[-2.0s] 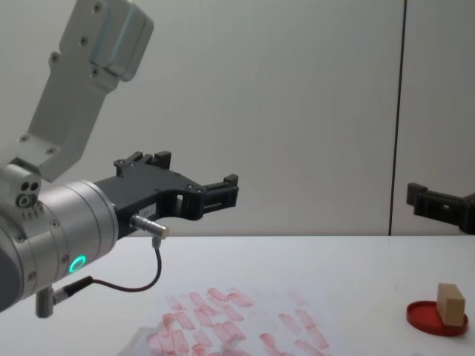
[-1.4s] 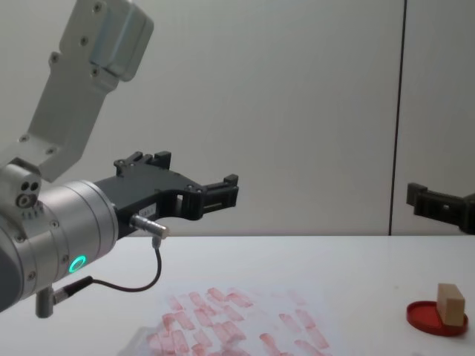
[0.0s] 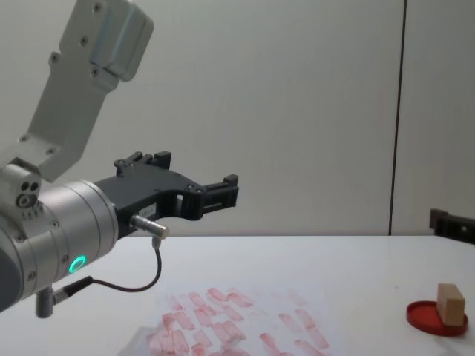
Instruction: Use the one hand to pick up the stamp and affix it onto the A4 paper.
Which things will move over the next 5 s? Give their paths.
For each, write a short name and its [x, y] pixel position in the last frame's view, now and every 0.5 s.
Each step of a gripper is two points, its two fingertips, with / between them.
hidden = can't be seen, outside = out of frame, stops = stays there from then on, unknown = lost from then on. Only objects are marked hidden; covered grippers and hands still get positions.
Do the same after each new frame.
wooden block stamp: [450, 305] [450, 305] [450, 305] [450, 305] [450, 305] [450, 305] [445, 305] [448, 306] [437, 276] [387, 247] [327, 247]
right gripper: [434, 219]/[474, 212] [422, 236]/[472, 230] [409, 253]/[470, 249] [407, 265]/[468, 260] [407, 275]/[467, 269] [407, 286]/[466, 279] [426, 289]/[445, 286] [428, 289]/[447, 287] [420, 260]/[438, 257] [373, 234]/[389, 231] [314, 237]/[329, 234]

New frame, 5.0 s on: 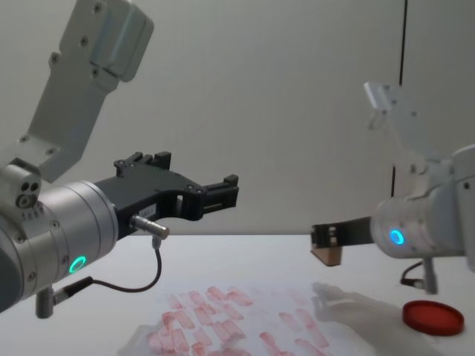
wooden block stamp: [327, 247] [302, 260] [295, 275] [293, 279] [292, 279] [291, 280] [311, 222] [345, 190] [387, 233] [408, 265] [417, 278]
right gripper: [314, 237]/[329, 234] [289, 250]/[303, 247] [281, 265]/[296, 262] [280, 269]/[295, 265] [279, 269]/[293, 266] [278, 270]/[292, 266] [298, 212]/[313, 209] [332, 179]/[347, 177] [373, 222]/[389, 219] [394, 252]/[410, 249] [402, 265]/[418, 261]

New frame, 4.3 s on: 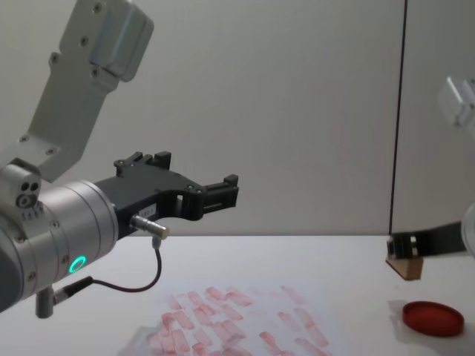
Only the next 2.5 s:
wooden block stamp: [405, 260] [413, 273] [422, 286] [431, 300] stops
right gripper: [390, 247]/[407, 244] [399, 260]/[415, 256] [407, 272]/[424, 269] [415, 285]/[432, 281] [399, 260]/[434, 255] [382, 235]/[436, 229]

